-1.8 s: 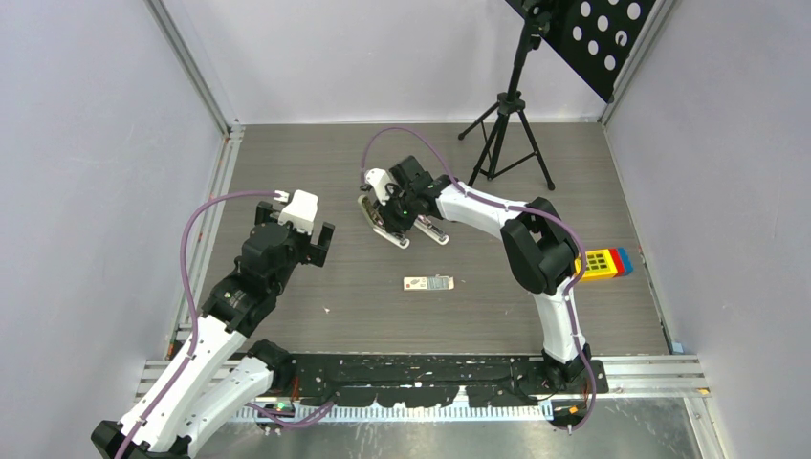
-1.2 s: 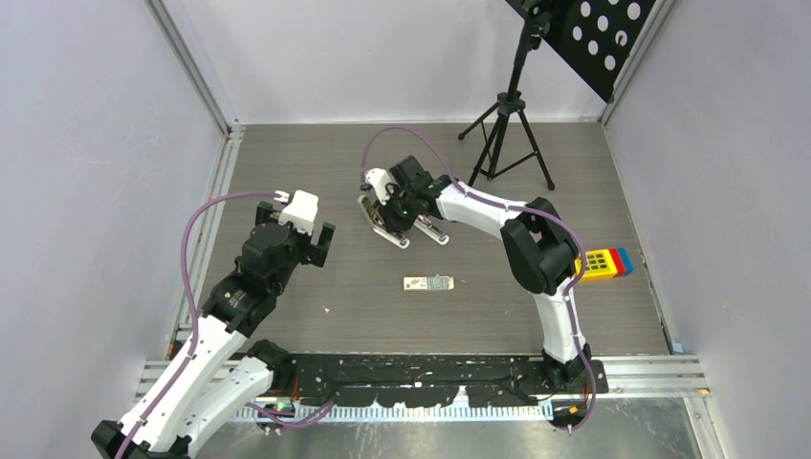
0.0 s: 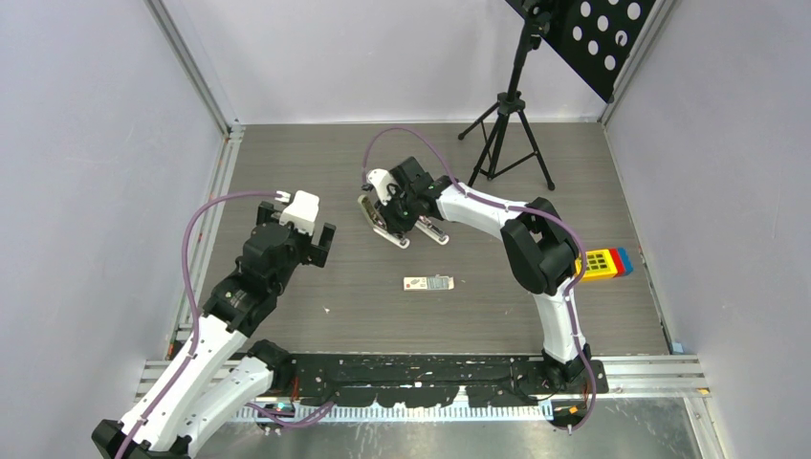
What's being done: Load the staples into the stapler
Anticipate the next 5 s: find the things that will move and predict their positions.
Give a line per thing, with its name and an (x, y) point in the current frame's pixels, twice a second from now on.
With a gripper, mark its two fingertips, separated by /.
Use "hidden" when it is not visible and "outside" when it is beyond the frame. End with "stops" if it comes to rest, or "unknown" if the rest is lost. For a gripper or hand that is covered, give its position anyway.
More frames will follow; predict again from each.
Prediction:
robot's left gripper: (283, 219)/(324, 233) (283, 219)/(324, 233) (283, 219)/(324, 233) (291, 223)/(331, 236) (313, 225)/(349, 227) (331, 210)/(363, 205) (338, 205)/(368, 199) (353, 207)/(377, 202) (362, 209)/(379, 206) (380, 216)/(394, 216) (381, 229)/(398, 228)
robot's right gripper: (390, 231)/(392, 228) (393, 233)/(395, 230) (396, 237)/(400, 231) stops

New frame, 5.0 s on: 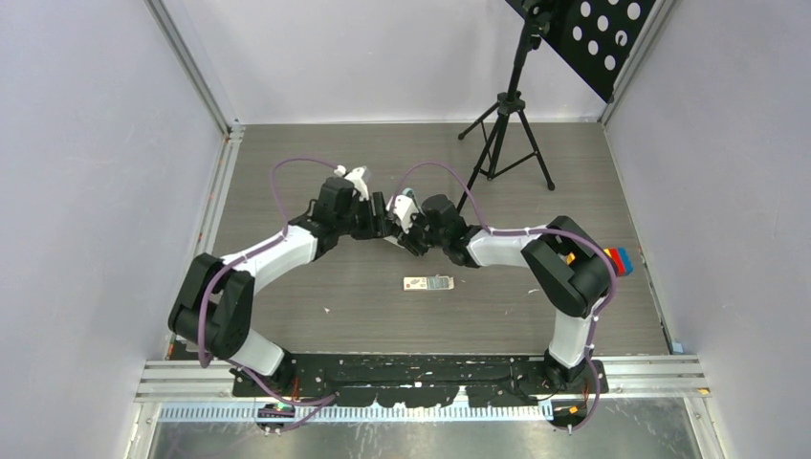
beige stapler: (389, 236) (389, 236) (389, 236) (389, 236) (389, 236) (389, 235) (385, 232) (377, 224) (370, 217) stops
robot's left gripper: (382, 229)/(399, 228) (333, 203)/(366, 206) (298, 209)/(338, 221) (291, 211)/(331, 225) stops
robot's right gripper: (398, 242)/(403, 234) (407, 250)/(415, 239) (397, 232)/(406, 221) (395, 241)/(404, 229) (398, 241)/(405, 233) (399, 244)/(405, 235) (392, 235)/(399, 226) (379, 223)/(385, 216) (387, 224)/(398, 212) (431, 227)/(463, 214) (461, 239)/(496, 243)

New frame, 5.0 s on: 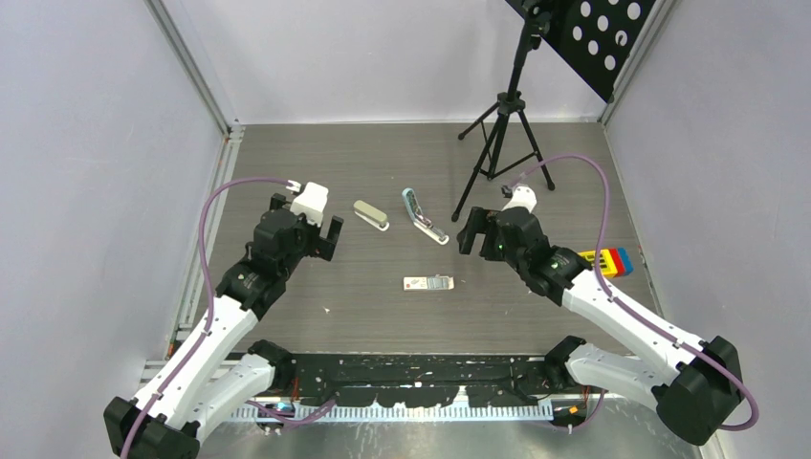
robot's right gripper: (460, 236)/(495, 240) (453, 250)/(489, 256) (433, 272)/(457, 272) (432, 275)/(445, 275) (432, 278)/(443, 278) (436, 278)/(445, 278) (437, 278)/(447, 277) (429, 280)/(441, 278) (427, 283)/(443, 281) (423, 285)/(440, 283) (425, 279)/(442, 276)

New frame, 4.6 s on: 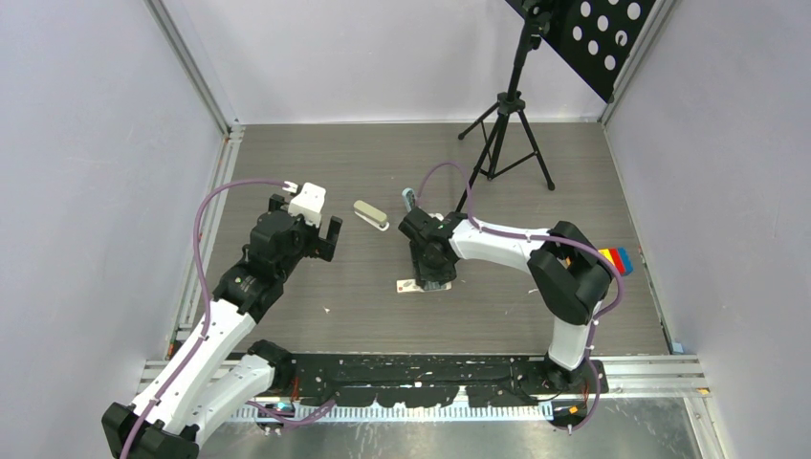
robot's left gripper: (296, 215)/(334, 230) (297, 215)/(335, 230) (297, 216)/(335, 230) (297, 215)/(335, 230) (297, 216)/(335, 230) (302, 217)/(339, 232) (319, 225)/(354, 240) stops

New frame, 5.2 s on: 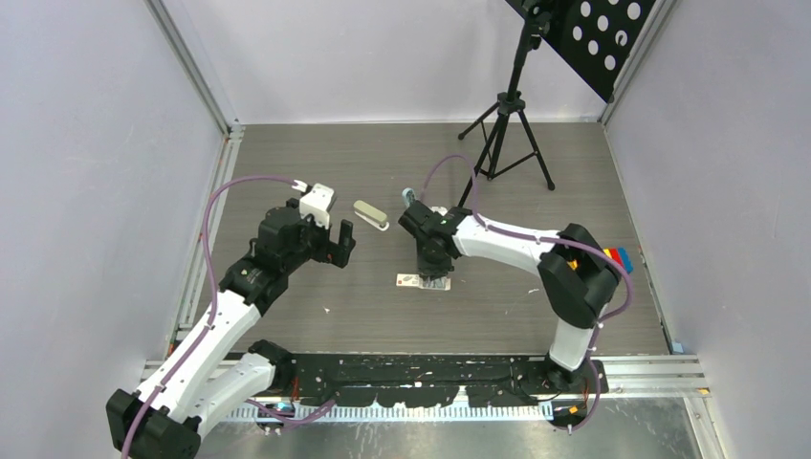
robot's left gripper: (320, 226)/(354, 241) (350, 234)/(380, 240) (376, 222)/(398, 215) (398, 226)/(411, 208) (406, 223)/(413, 205) (410, 217)/(413, 207) (410, 215)/(412, 209) (398, 225)/(405, 225) (395, 247)/(403, 250) (400, 246)/(408, 250) (392, 241)/(412, 254)
robot's right gripper: (426, 278)/(431, 278) (420, 247)/(424, 246) (408, 230)/(411, 227) (405, 221)/(409, 217) (404, 217)/(408, 213) (404, 217)/(408, 213) (401, 221)/(409, 212) (426, 235)/(443, 220) (446, 243)/(465, 229) stops

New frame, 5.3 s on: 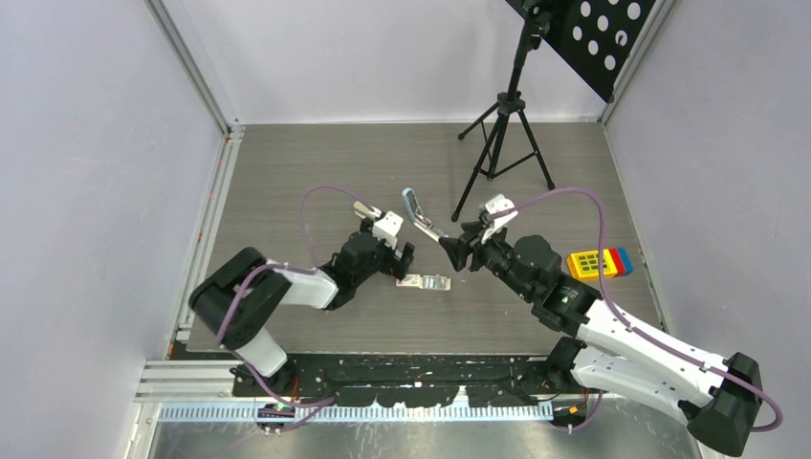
robot's left gripper: (385, 238)/(412, 255) (355, 208)/(392, 219) (294, 208)/(336, 214) (280, 217)/(322, 227) stops
robot's right gripper: (440, 238)/(461, 224) (433, 229)/(456, 216) (411, 229)/(434, 217) (397, 247)/(412, 237) (393, 257)/(405, 248) (392, 258)/(400, 251) (391, 259)/(399, 252) (392, 258)/(398, 253) (392, 257)/(395, 254) (401, 250)/(404, 247) (426, 226)/(429, 224)

